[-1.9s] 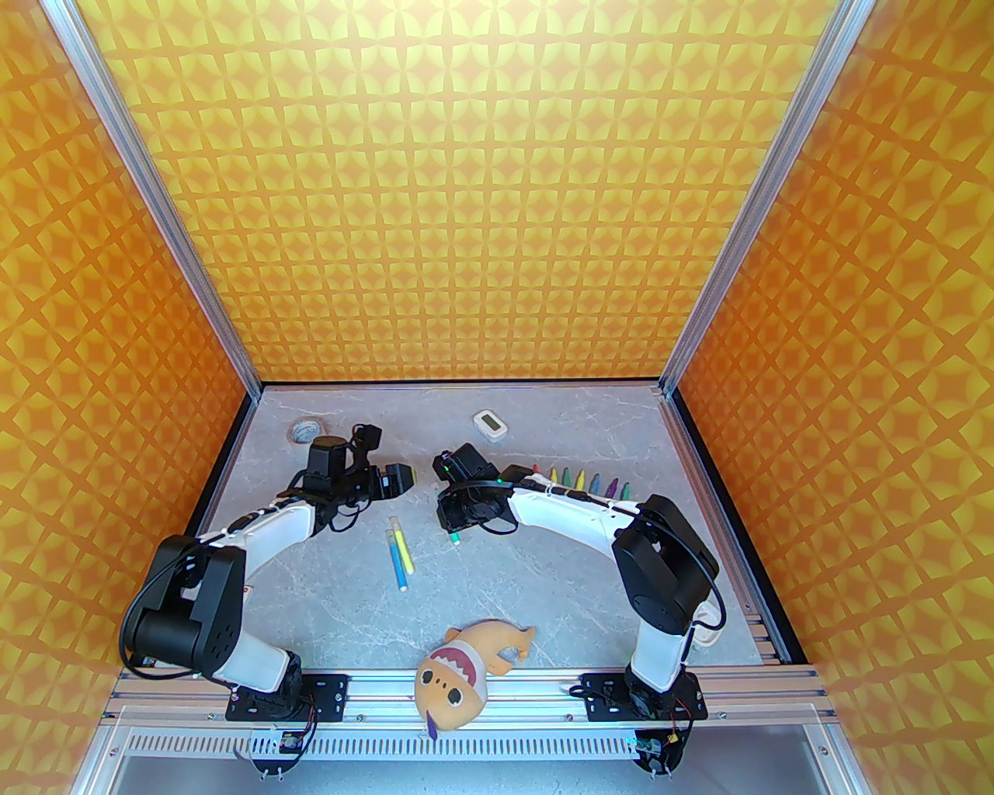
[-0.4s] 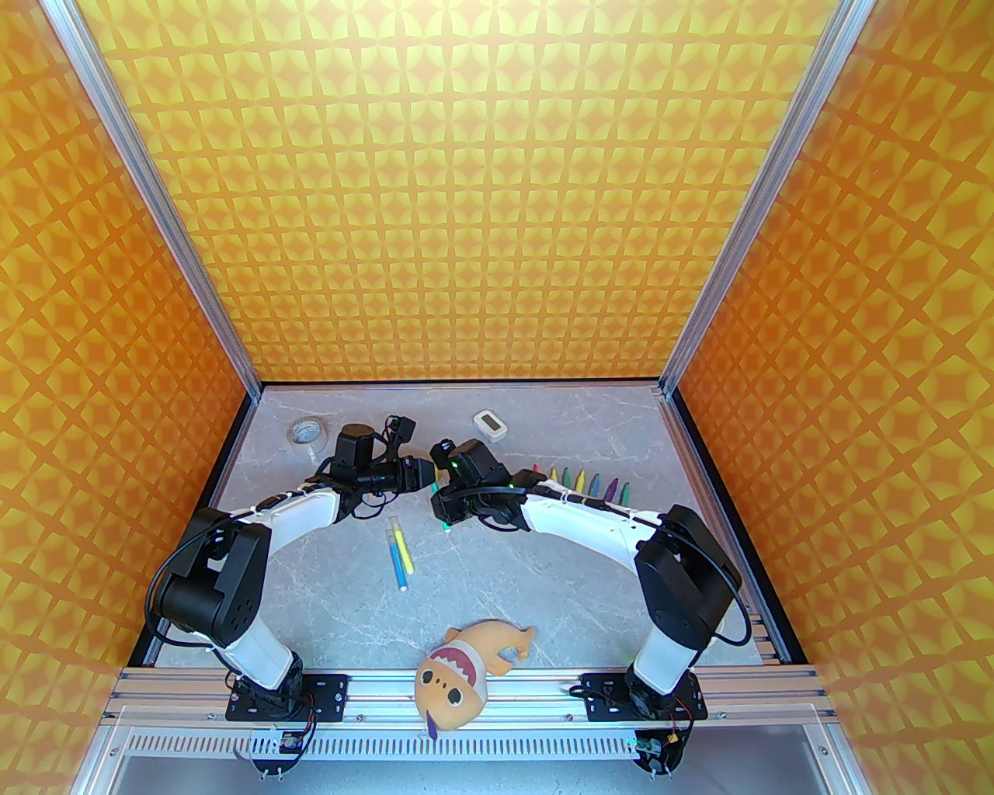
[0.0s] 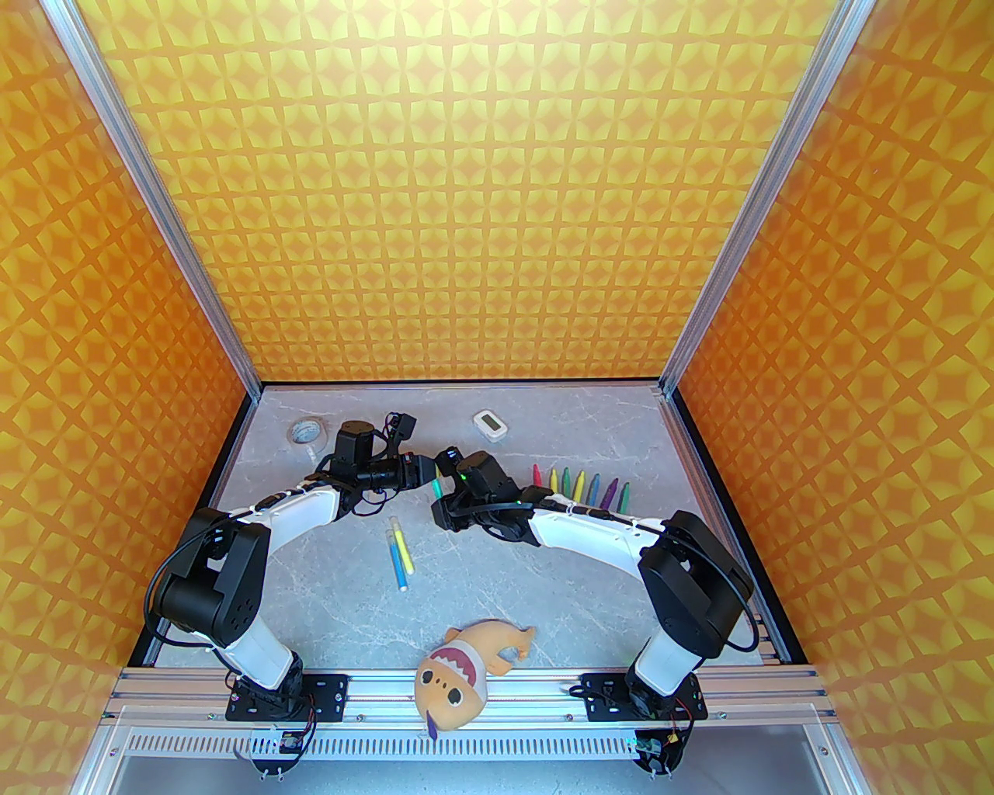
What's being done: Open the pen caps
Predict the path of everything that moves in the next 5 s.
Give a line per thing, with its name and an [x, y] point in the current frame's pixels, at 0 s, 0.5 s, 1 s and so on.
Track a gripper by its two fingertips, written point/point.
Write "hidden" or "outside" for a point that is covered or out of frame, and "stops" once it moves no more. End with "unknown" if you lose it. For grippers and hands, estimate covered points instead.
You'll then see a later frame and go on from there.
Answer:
green pen: [443, 502] [443, 500] [448, 499] [466, 495] [488, 490] [510, 488] [522, 490] stops
clear pen cap: [433, 474] [433, 474] [439, 468] hidden hidden hidden hidden hidden hidden [384, 500] [384, 500]
left gripper: [438, 472]/[438, 467] [438, 470]/[438, 467] [443, 467]/[443, 463] [427, 468]/[426, 465] [406, 471]/[403, 467] [392, 479]/[388, 476] [391, 491]/[386, 488] [389, 496]/[385, 494] [389, 497]/[383, 495] [394, 491]/[380, 489] [386, 477]/[374, 472]
right gripper: [438, 512]/[444, 509] [438, 509]/[444, 506] [444, 507]/[451, 504] [463, 503]/[470, 500] [484, 498]/[492, 496] [506, 496]/[513, 495] [517, 498]/[525, 496] [520, 499]/[529, 497] [520, 500]/[532, 498] [513, 498]/[529, 496] [478, 505]/[496, 501]

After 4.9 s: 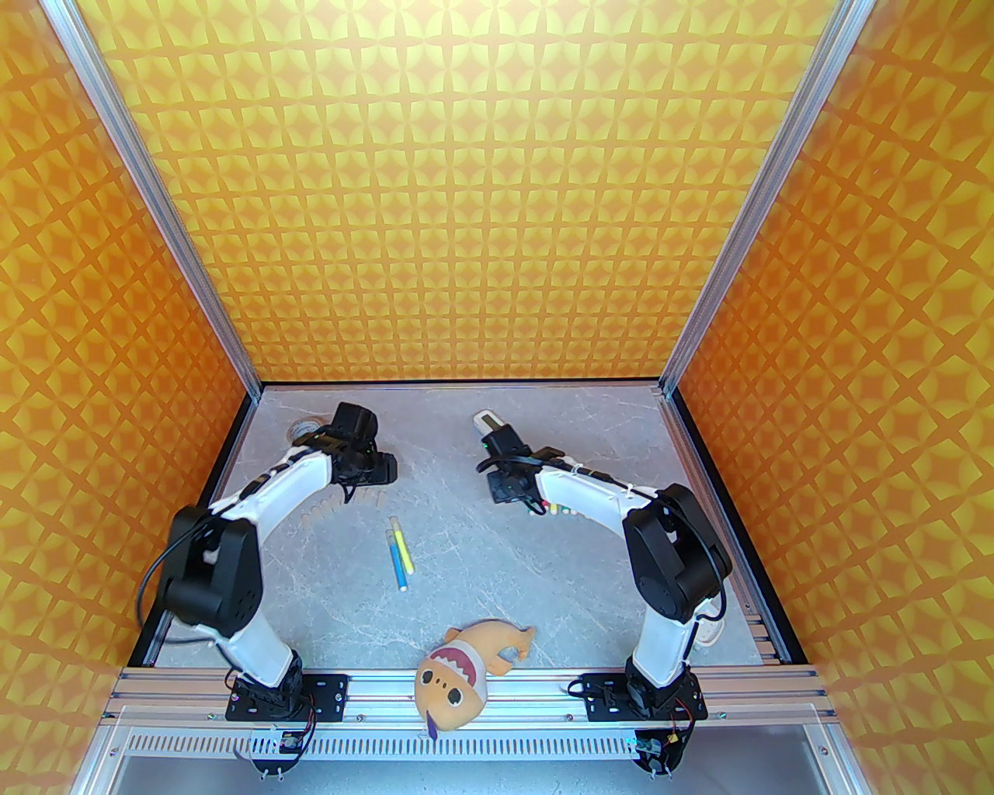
yellow pen: [404, 548] [404, 548] [404, 548] [404, 548] [406, 547] [411, 544] [416, 539] [440, 517] [447, 501] [442, 496] [441, 494]
clear pen cap: [395, 523] [395, 523] hidden hidden hidden hidden hidden [441, 477] [437, 472] stops
left gripper: [396, 474]/[384, 470] [358, 485]/[346, 478] [345, 491]/[334, 481] [341, 488]/[330, 479] [341, 487]/[330, 478] [342, 486]/[331, 477] [346, 487]/[335, 478] [373, 482]/[365, 472] [409, 474]/[405, 464] [433, 470]/[430, 460] [435, 468]/[434, 460]
right gripper: [495, 497]/[514, 494] [431, 527]/[447, 521] [399, 549]/[417, 541] [395, 556]/[414, 547] [400, 555]/[416, 547] [406, 550]/[416, 545] [411, 545]/[421, 541] [436, 522]/[444, 518] [445, 506]/[452, 503] [441, 502]/[447, 499] [440, 501]/[446, 498]

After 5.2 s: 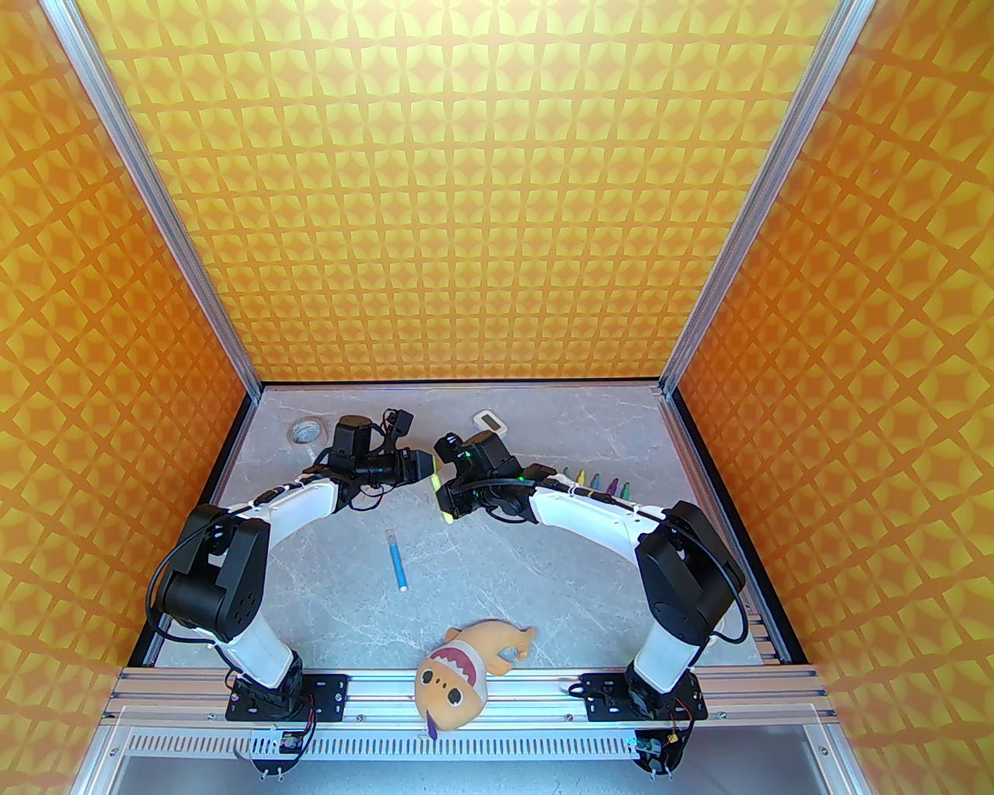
yellow pen: [441, 494] [443, 492] [450, 501] [460, 519] [482, 502] [498, 493] [506, 492] stops
clear pen cap: [432, 466] [434, 464] [434, 459] [433, 453] [418, 459] hidden hidden hidden [398, 502] [398, 502] hidden
left gripper: [436, 467]/[435, 460] [438, 464]/[437, 460] [438, 459]/[437, 456] [438, 453]/[436, 449] [422, 459]/[419, 455] [409, 475]/[405, 472] [404, 489]/[399, 487] [401, 498]/[397, 496] [404, 500]/[392, 498] [409, 494]/[395, 493] [393, 491]/[380, 488]
right gripper: [440, 500]/[446, 497] [438, 497]/[446, 494] [444, 505]/[452, 502] [453, 522]/[461, 519] [476, 505]/[484, 503] [495, 498]/[502, 496] [502, 497]/[511, 496] [507, 498]/[516, 497] [507, 500]/[520, 497] [503, 499]/[519, 496] [473, 516]/[491, 511]

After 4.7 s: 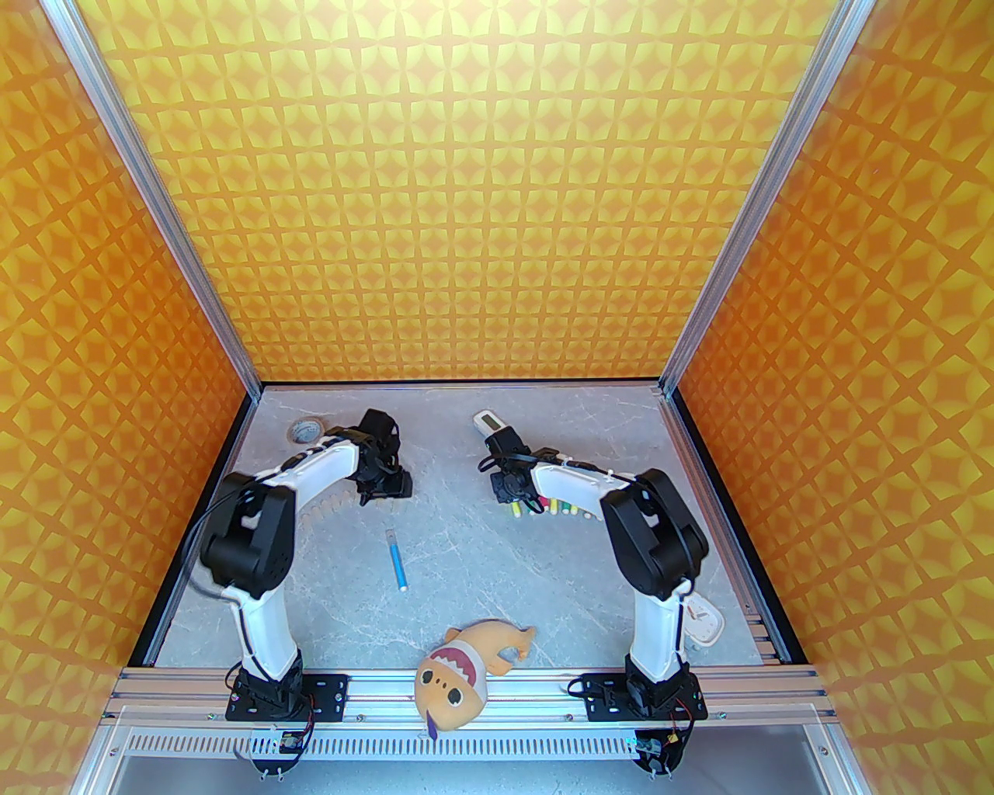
blue pen: [398, 564] [398, 564] [398, 564] [398, 564] [398, 563] [401, 562] [409, 554] [423, 536] [429, 522] [435, 508] [436, 504]
clear pen cap: [390, 536] hidden hidden hidden hidden hidden hidden hidden hidden [429, 477] [429, 476]
left gripper: [410, 492]/[396, 491] [382, 490]/[369, 486] [354, 489]/[342, 481] [338, 486]/[327, 477] [337, 486]/[326, 477] [337, 486]/[326, 477] [343, 485]/[332, 475] [364, 483]/[355, 472] [395, 479]/[389, 469] [427, 474]/[423, 465] [434, 473]/[431, 465]
right gripper: [502, 498]/[519, 495] [454, 527]/[472, 522] [407, 556]/[425, 548] [385, 575]/[404, 565] [390, 573]/[408, 565] [396, 568]/[407, 564] [406, 560]/[414, 556] [420, 541]/[428, 537] [426, 526]/[433, 523] [432, 511]/[438, 508] [433, 508]/[439, 505]

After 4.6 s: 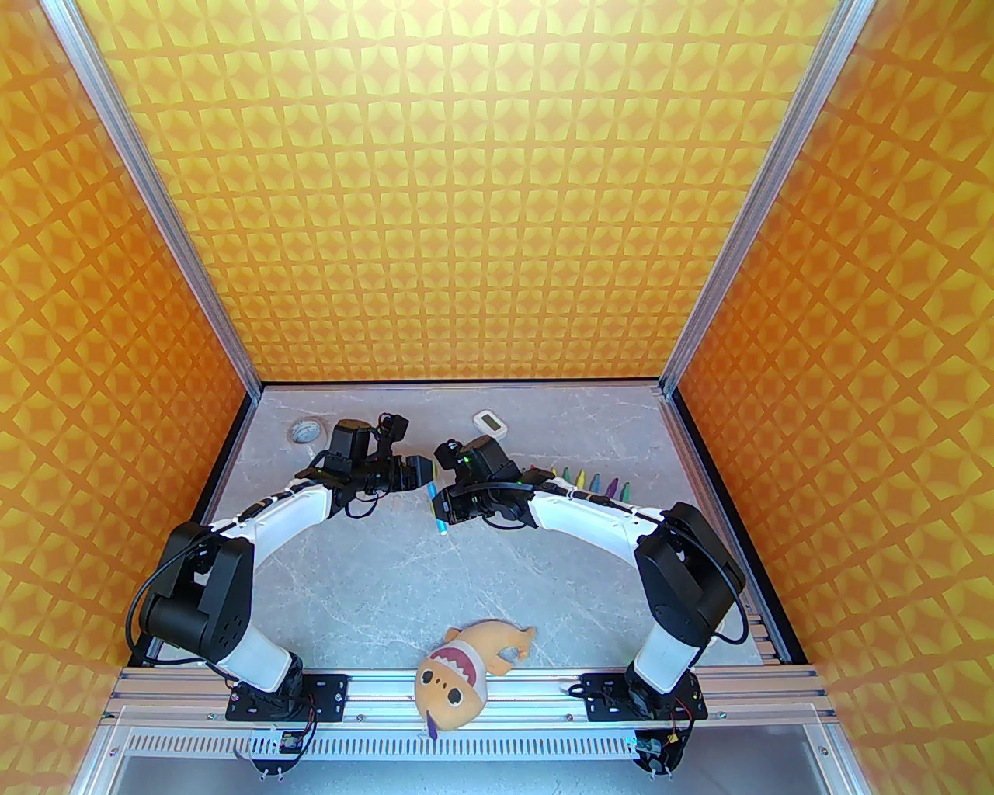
blue pen: [436, 505] [436, 504] [436, 504] [436, 503] [440, 503] [443, 502] [448, 501] [465, 496] [482, 492] [494, 492] [498, 496]
left gripper: [433, 474]/[430, 464] [434, 473]/[432, 465] [435, 473]/[433, 466] [436, 472]/[435, 467] [436, 471]/[434, 466] [435, 470]/[434, 465] [434, 469]/[432, 465] [427, 471]/[425, 467] [420, 473]/[418, 469] [418, 482]/[414, 479] [418, 497]/[413, 495]
right gripper: [433, 508]/[440, 505] [433, 508]/[439, 505] [432, 508]/[438, 505] [432, 508]/[438, 505] [435, 508]/[442, 505] [438, 508]/[446, 505] [443, 507]/[451, 504] [460, 504]/[468, 501] [477, 501]/[485, 499] [490, 501]/[497, 499] [493, 505]/[501, 504]

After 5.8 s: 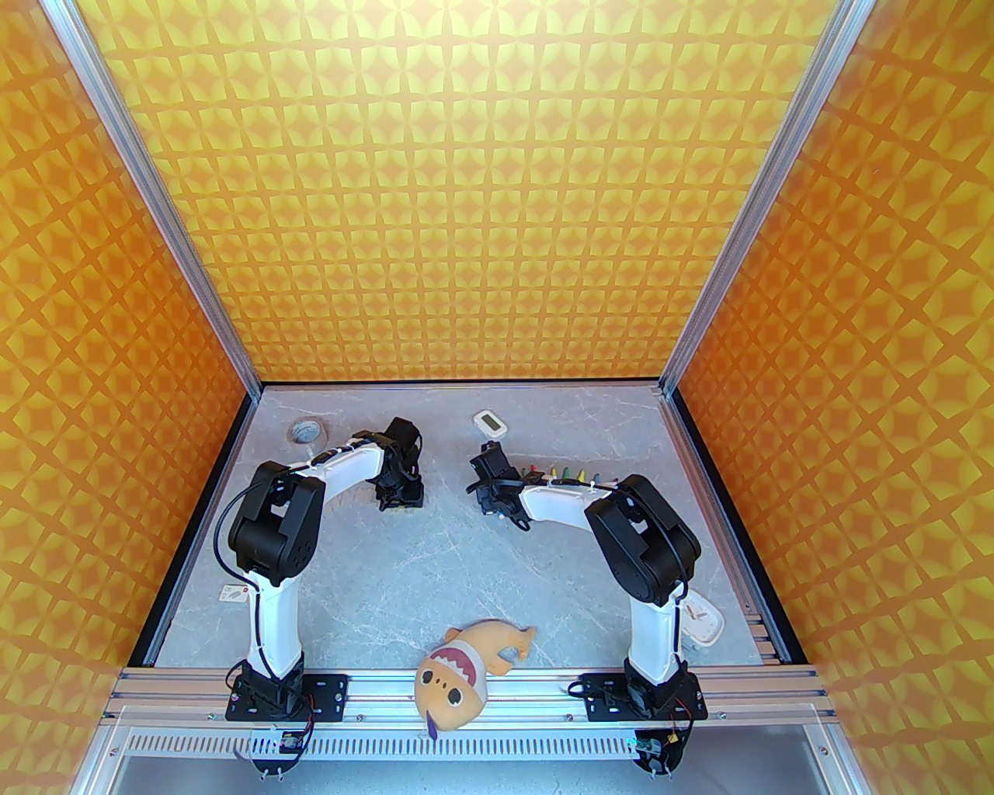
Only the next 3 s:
left gripper: [418, 503]/[410, 502] [423, 499]/[411, 498] [419, 487]/[403, 486] [357, 458]/[328, 458] [347, 459]/[312, 459] [341, 473]/[303, 473] [335, 475]/[296, 475]
right gripper: [492, 506]/[503, 505] [488, 504]/[503, 502] [488, 490]/[508, 487] [541, 453]/[573, 453] [574, 473]/[611, 474] stops

